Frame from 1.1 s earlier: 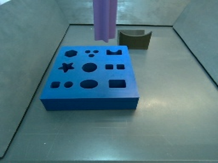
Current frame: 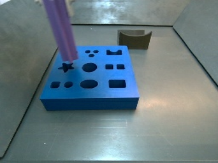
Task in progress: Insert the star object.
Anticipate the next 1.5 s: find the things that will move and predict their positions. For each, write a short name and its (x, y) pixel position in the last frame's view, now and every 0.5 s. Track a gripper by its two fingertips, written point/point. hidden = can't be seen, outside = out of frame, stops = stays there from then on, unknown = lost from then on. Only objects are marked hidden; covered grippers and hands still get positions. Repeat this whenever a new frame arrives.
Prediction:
purple star peg: (62, 28) (58, 38) (56, 40) (52, 43)
blue block with shaped holes: (91, 78) (91, 78) (90, 78) (86, 78)
robot gripper: (50, 17)/(71, 16) (47, 29)/(67, 29) (45, 32)/(65, 31) (42, 38)/(61, 38)

